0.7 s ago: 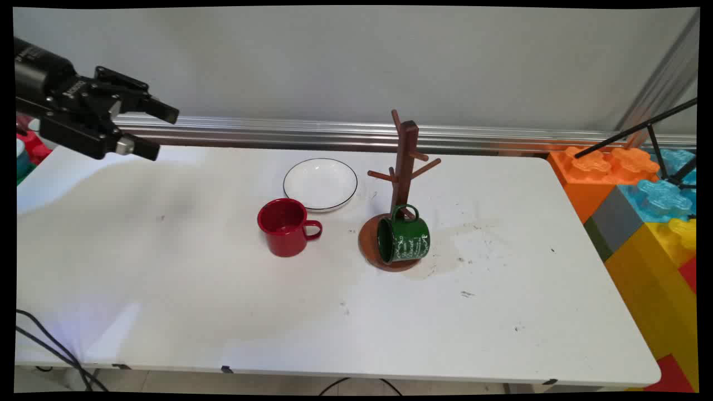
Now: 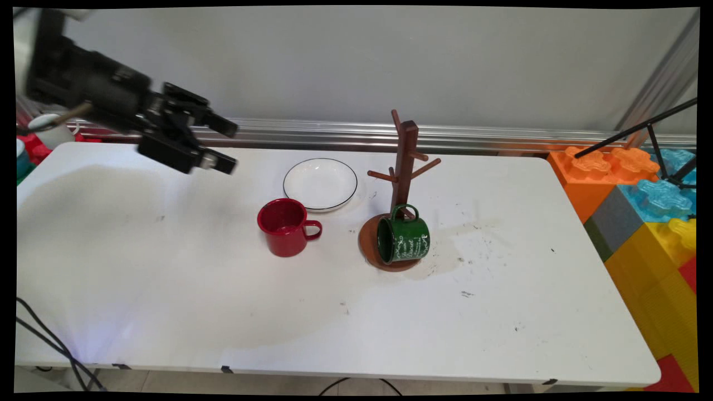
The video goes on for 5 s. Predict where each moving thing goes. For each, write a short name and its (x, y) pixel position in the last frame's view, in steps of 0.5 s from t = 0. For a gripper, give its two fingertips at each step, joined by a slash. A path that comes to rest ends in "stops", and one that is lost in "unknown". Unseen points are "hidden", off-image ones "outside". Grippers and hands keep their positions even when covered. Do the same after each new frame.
robot gripper: (234, 167)/(235, 130) (290, 193)/(282, 157) (342, 219)/(325, 184) (368, 240)/(348, 206) (388, 252)/(369, 220) (403, 259)/(384, 228) (413, 261)/(394, 231) (423, 264)/(404, 234) (424, 260)/(410, 238) (425, 256)/(416, 242) (426, 254)/(422, 246)

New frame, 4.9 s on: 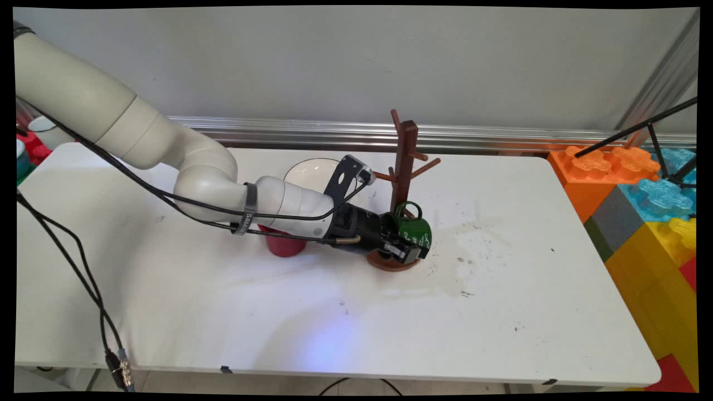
green patterned mug: (407, 235) (412, 241) (417, 247) (420, 252) (400, 252) (379, 243) (353, 237) (319, 243) (289, 249) (284, 262) (288, 271)
robot gripper: (426, 253)/(421, 245) (429, 261)/(425, 253) (433, 269)/(429, 261) (433, 275)/(430, 268) (411, 278)/(409, 269) (390, 271)/(388, 263) (363, 267)/(361, 259) (325, 272)/(324, 264) (290, 278)/(289, 270) (282, 289)/(282, 281) (285, 297)/(285, 289)

